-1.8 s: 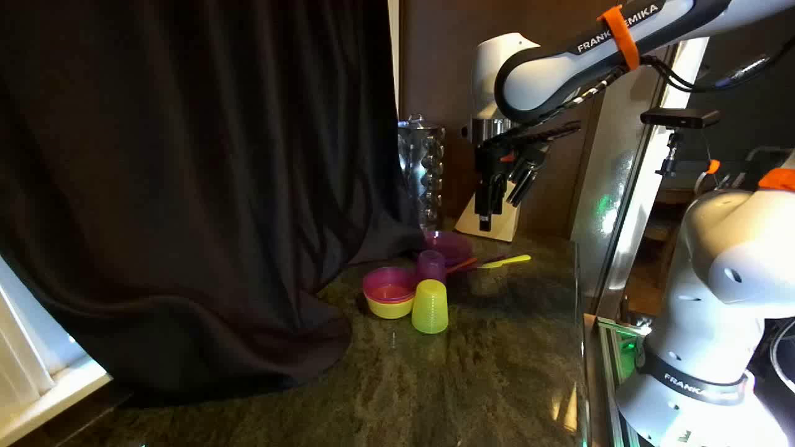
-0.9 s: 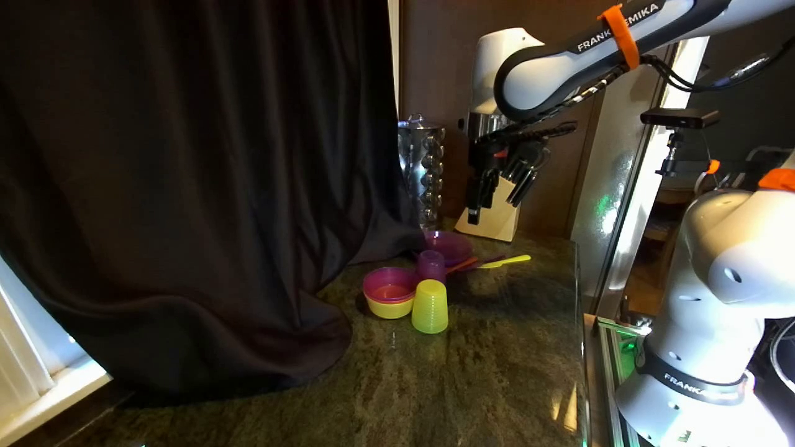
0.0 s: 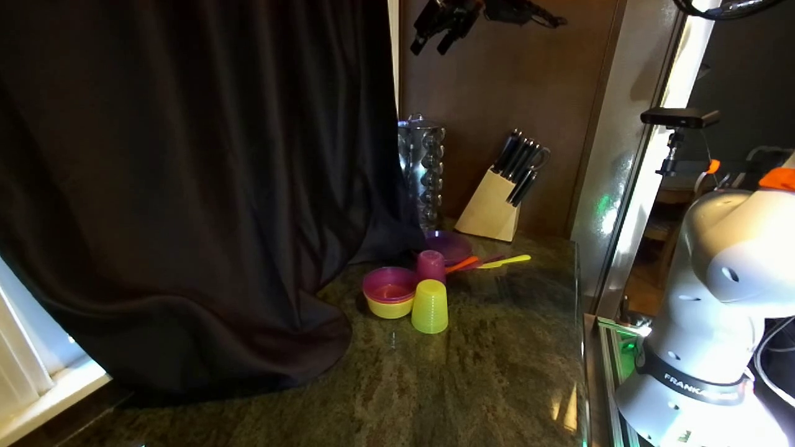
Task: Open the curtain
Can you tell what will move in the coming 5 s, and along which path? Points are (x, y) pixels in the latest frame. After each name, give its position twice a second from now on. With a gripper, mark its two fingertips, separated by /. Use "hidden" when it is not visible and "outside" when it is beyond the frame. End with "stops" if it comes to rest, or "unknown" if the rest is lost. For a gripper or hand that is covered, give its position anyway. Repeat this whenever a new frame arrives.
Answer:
robot gripper: (414, 53)/(440, 53) (410, 47)/(436, 47) (404, 0)/(429, 3) outside outside outside outside outside outside outside outside

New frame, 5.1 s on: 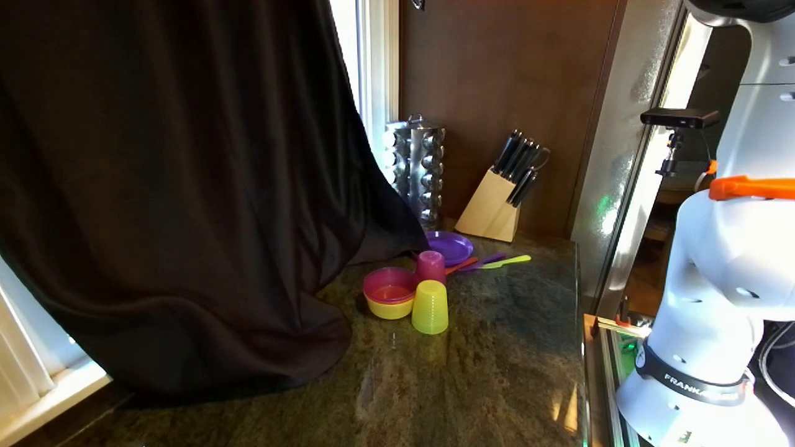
dark curtain: (190, 186) (188, 187) (185, 189) (179, 196) (172, 203) (163, 214) (150, 231) (140, 242) (130, 249) (121, 257) (120, 258)

